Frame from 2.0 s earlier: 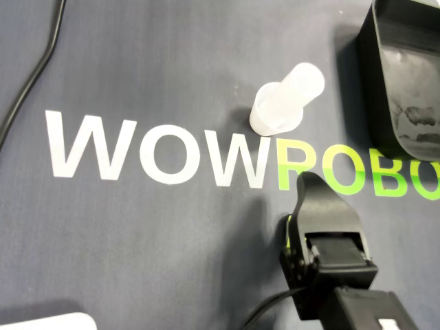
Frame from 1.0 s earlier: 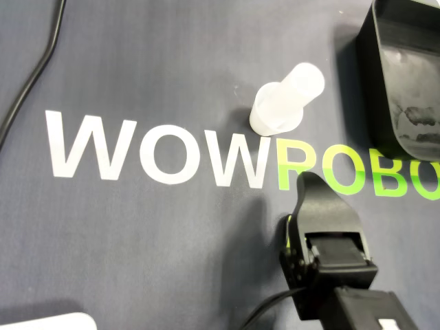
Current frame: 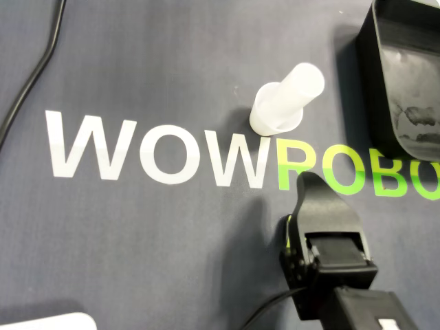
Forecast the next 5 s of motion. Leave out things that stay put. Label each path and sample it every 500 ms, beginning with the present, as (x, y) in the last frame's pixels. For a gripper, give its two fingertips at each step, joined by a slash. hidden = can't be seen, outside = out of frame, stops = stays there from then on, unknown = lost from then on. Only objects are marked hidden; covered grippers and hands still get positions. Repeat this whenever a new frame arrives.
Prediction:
gripper: (287, 193)/(283, 216) (287, 193)/(283, 216) (287, 193)/(283, 216) (287, 193)/(283, 216) (286, 193)/(283, 216) (290, 188)/(286, 211) (324, 121)/(318, 148) (350, 80)/(370, 98) (321, 73)/(354, 82) (297, 67)/(331, 72) (279, 68)/(310, 72)

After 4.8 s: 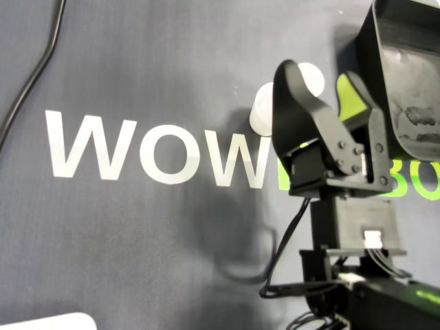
white plastic tube: (290, 96) (290, 96) (291, 95) (291, 94) (289, 93) (322, 70) (385, 23) hidden hidden hidden (415, 27)
gripper: (284, 69)/(316, 73) (269, 69)/(299, 73) (260, 67)/(284, 70) (269, 68)/(278, 69) (268, 66)/(273, 67) (304, 24)/(309, 25) outside outside outside outside outside

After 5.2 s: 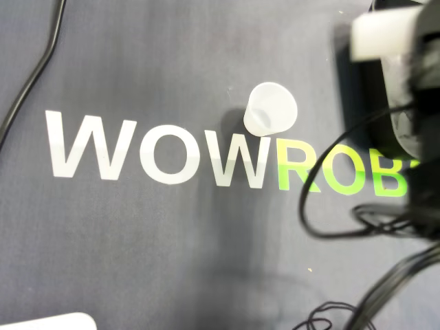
white plastic tube: (415, 27) (359, 48) (322, 64) (307, 68) (296, 77) (287, 88) (283, 93) stops
gripper: outside outside (291, 36)/(297, 37) (284, 38)/(289, 39) (273, 36)/(286, 37) outside outside (304, 153)/(297, 181) (292, 191)/(287, 216) stops

